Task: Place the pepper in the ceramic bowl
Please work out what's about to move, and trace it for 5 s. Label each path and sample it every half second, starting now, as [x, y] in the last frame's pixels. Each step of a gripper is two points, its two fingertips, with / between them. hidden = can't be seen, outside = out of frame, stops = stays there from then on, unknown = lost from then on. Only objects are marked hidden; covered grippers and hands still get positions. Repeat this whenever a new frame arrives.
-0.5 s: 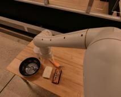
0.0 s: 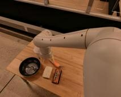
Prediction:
robot's right gripper: [43, 64]/[55, 62] [43, 64]/[55, 62] [43, 64]/[55, 62] [43, 64]/[55, 62] [43, 64]/[55, 62] [43, 64]/[55, 62] [43, 64]/[54, 62] [44, 57]/[55, 59] [50, 56]/[60, 58] [51, 58]/[61, 55] [51, 60]/[61, 55]

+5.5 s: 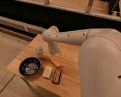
orange pepper: [55, 63] [55, 63] [55, 63] [56, 64] [56, 64] [56, 61] [54, 57] [47, 56] [41, 58] [36, 62] [35, 65]
robot's right gripper: [52, 61]/[61, 56] [51, 64]/[61, 61] [51, 64]/[61, 61] [50, 66]/[60, 63] [54, 66]/[58, 65] [56, 63]/[57, 63] [55, 57]/[56, 57] [47, 57]/[48, 57] [41, 59]/[42, 59] [36, 63]/[37, 62] [36, 66]/[36, 65]

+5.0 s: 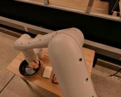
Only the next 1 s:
orange pepper: [35, 65] [35, 66] [42, 63]
black ceramic bowl: [30, 67] [30, 67] [36, 66]
robot's right gripper: [36, 66]/[36, 65] [35, 68]/[39, 65] [38, 67]/[47, 61]

